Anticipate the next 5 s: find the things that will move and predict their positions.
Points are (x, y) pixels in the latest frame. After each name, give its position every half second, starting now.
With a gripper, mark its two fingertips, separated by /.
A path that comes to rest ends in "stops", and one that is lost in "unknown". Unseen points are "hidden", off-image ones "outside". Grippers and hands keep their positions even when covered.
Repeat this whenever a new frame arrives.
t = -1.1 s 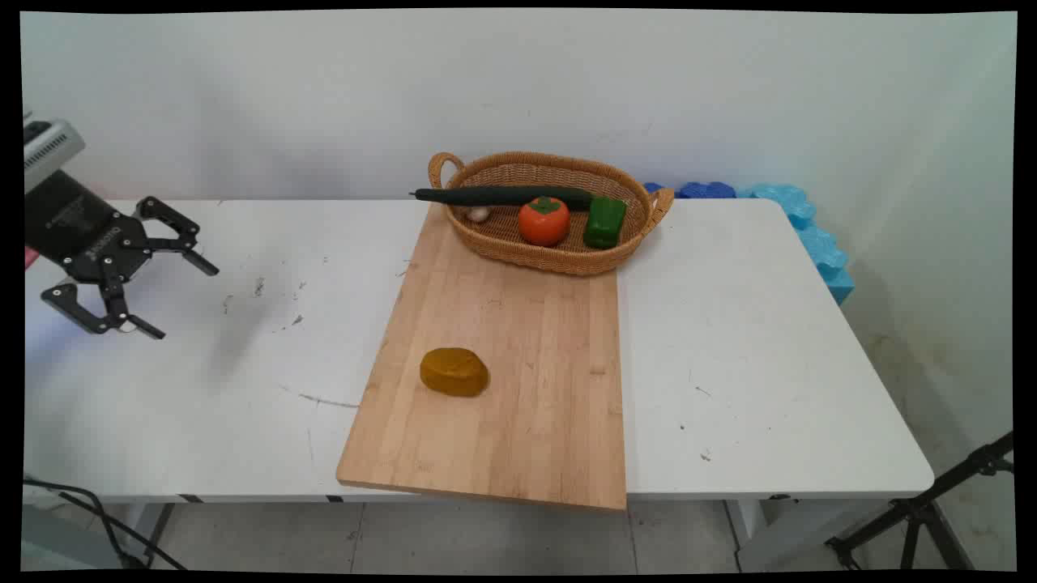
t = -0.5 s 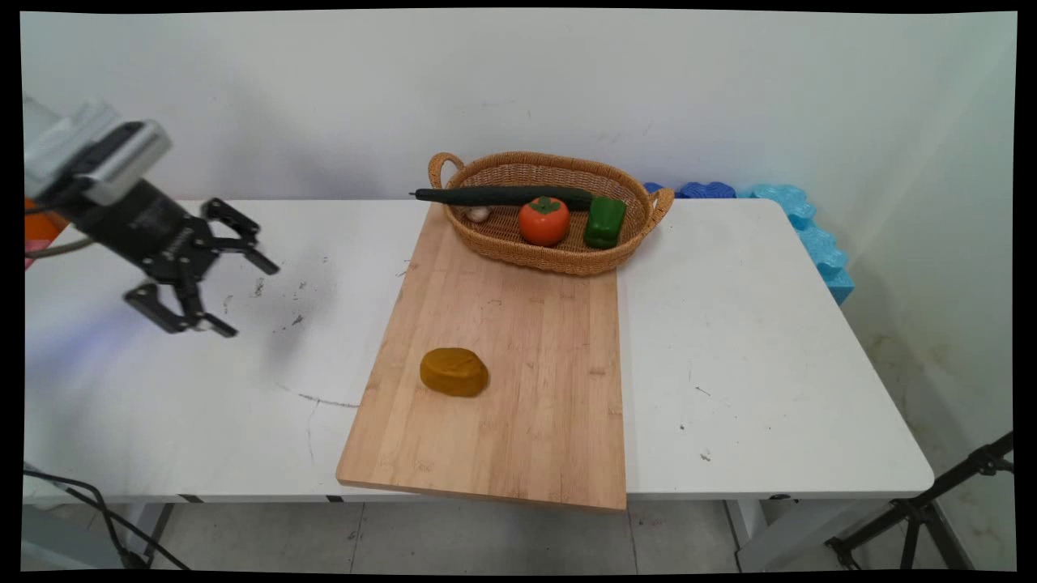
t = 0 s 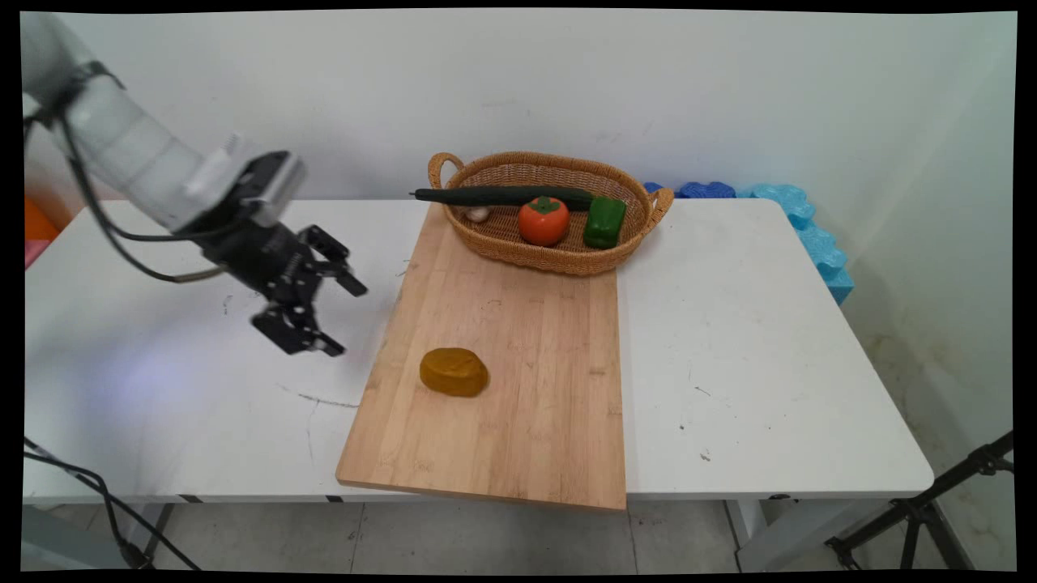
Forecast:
yellow-brown potato: (454, 371) (454, 371) (454, 371) (454, 371) (455, 370) (460, 361) (476, 323) (508, 262) (539, 209) (563, 190) (577, 192)
black two-finger gripper: (340, 351)/(363, 291) (402, 373)/(414, 316) (440, 386)/(446, 330) (454, 392)/(458, 339) (463, 389)/(462, 349) (468, 379)/(465, 345) (485, 343)/(480, 309) (517, 280)/(510, 249) (549, 227)/(539, 197) (574, 207)/(562, 179) (589, 204)/(577, 178)

